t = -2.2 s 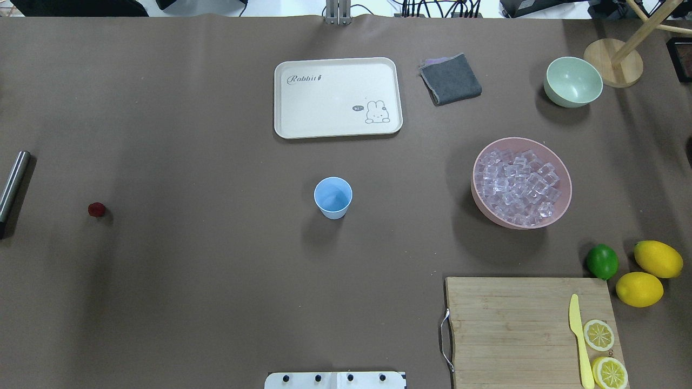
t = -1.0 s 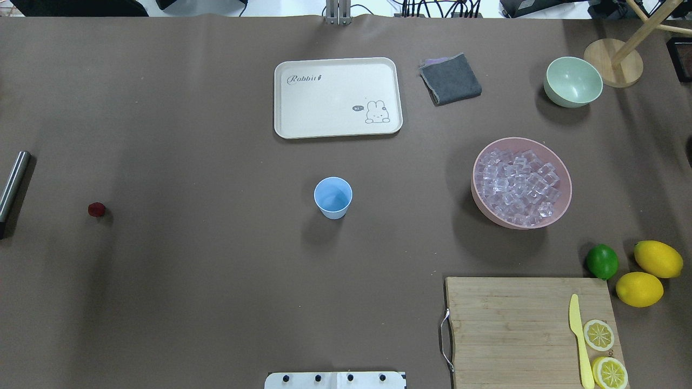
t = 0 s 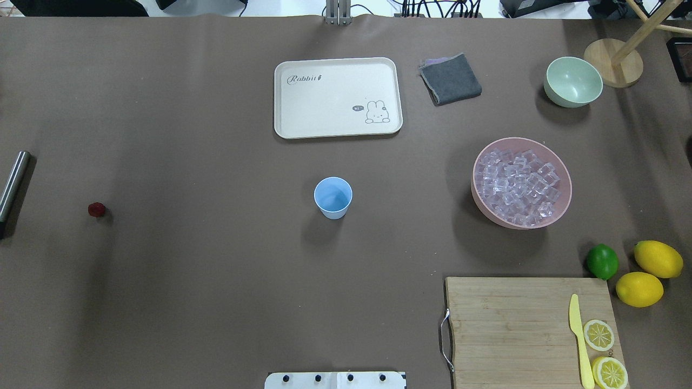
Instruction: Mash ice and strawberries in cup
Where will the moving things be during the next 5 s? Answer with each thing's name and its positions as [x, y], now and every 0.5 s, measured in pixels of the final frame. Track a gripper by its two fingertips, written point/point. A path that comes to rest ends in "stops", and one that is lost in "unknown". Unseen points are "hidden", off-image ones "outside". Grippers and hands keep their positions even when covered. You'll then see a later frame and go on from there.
robot's right gripper: outside outside [630, 152]/[666, 139] [568, 158]/[601, 142] [528, 169]/[557, 150] [515, 179]/[543, 158] [513, 181]/[538, 161] [509, 182]/[534, 161] [507, 185]/[530, 162] [501, 184]/[523, 160] [498, 179]/[518, 154]

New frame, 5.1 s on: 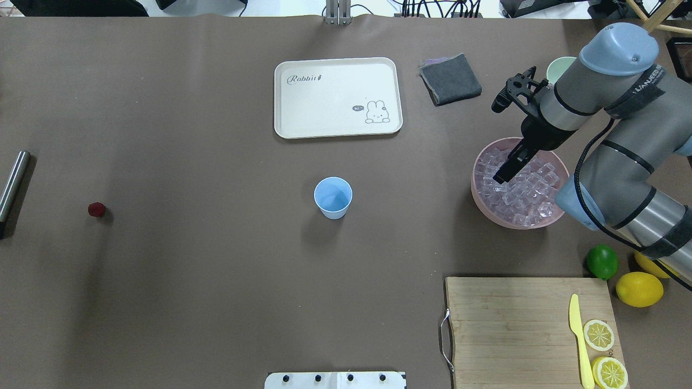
clear ice cube: [503, 196] [503, 196] [503, 196] [503, 196] [503, 196] [503, 196] [503, 193] [502, 183] [498, 173] [448, 165] [392, 157]
robot's right gripper: [497, 179]/[518, 154] [495, 181]/[512, 158] [496, 184]/[511, 163] [494, 186]/[507, 167] [496, 196]/[509, 176] [496, 195]/[508, 177] [497, 194]/[506, 180] [497, 189]/[503, 180] [490, 172]/[496, 164] [441, 166]/[448, 157] [369, 154]/[378, 146]

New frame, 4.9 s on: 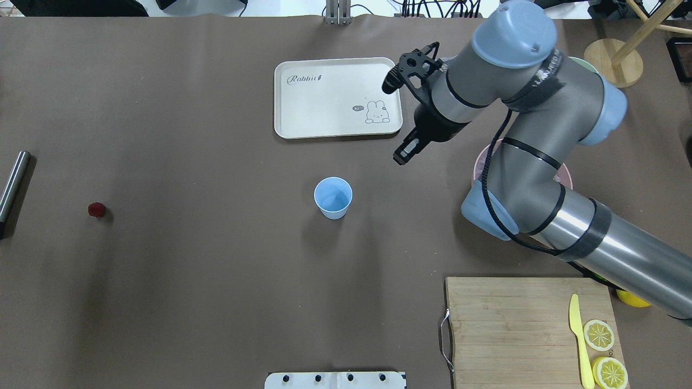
clear ice cube: [404, 158] [336, 170] [328, 189] [332, 199] stops
robot's right gripper: [377, 155]/[385, 147] [335, 167]/[345, 159] [328, 188]/[338, 179] [327, 192]/[341, 181] [319, 190]/[352, 165] [368, 166]/[401, 146] [447, 147]/[477, 128] [497, 148]/[530, 129] [507, 159]/[543, 142] [498, 176]/[533, 158] [500, 178]/[530, 162]

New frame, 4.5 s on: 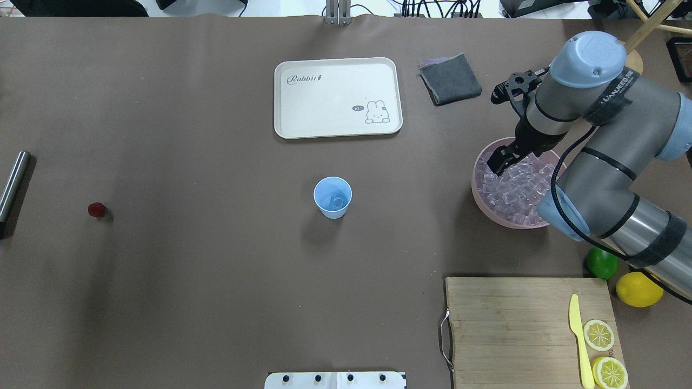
clear ice cube: [504, 182] [504, 182] [504, 182] [504, 182] [504, 182] [506, 180] [508, 172] [499, 164] [462, 163] [409, 166] [351, 169]
robot's right gripper: [498, 177]/[533, 159] [501, 178]/[530, 162] [507, 174]/[529, 162] [512, 177]/[529, 167] [504, 182]/[520, 173] [506, 181]/[519, 174] [507, 175]/[517, 169] [498, 165]/[507, 159] [454, 164]/[464, 157] [399, 166]/[410, 160] [353, 167]/[365, 161]

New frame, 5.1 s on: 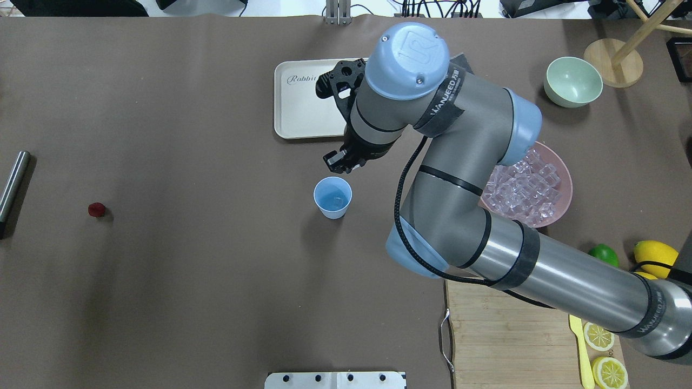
clear ice cube: [343, 170] [333, 175] [323, 181] [326, 195] [330, 202] stops
robot's right gripper: [348, 168]/[360, 162] [336, 175]/[348, 169] [325, 179]/[337, 173] [327, 180]/[341, 174] [350, 168]/[367, 161] [425, 156]/[443, 151] [483, 168]/[502, 165] [506, 177]/[530, 173] [505, 191]/[535, 187] [506, 205]/[532, 201] [506, 211]/[526, 207]

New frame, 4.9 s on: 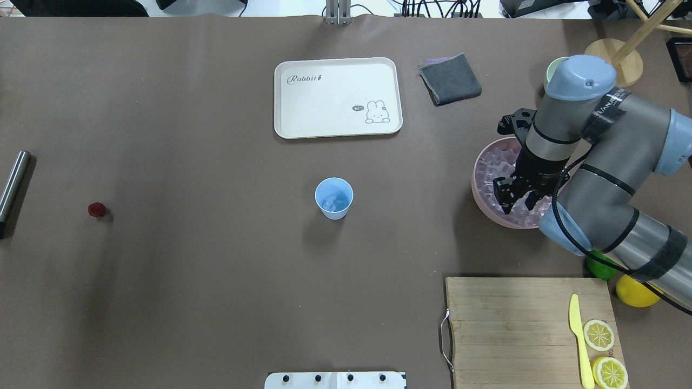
robot's right gripper: [506, 211]/[527, 207] [506, 210]/[523, 207] [504, 202]/[522, 199] [505, 197]/[522, 194] [507, 198]/[521, 196] [504, 189]/[519, 188] [512, 193]/[528, 191] [510, 198]/[529, 197] [508, 201]/[527, 200] [505, 202]/[524, 201] [504, 203]/[518, 202]

